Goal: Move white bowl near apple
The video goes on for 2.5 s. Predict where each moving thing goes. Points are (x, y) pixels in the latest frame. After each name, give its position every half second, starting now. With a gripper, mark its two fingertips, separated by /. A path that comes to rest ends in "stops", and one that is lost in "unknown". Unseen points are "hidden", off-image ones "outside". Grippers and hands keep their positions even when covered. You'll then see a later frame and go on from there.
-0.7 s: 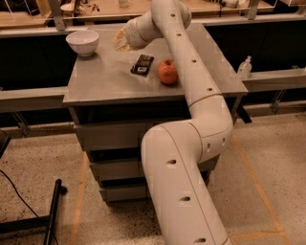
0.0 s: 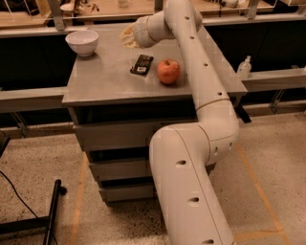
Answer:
robot gripper: (119, 38)/(121, 44) (117, 39)/(119, 47) (114, 28)/(120, 60) (115, 17)/(122, 64) (115, 14)/(122, 65) (115, 14)/(122, 65)

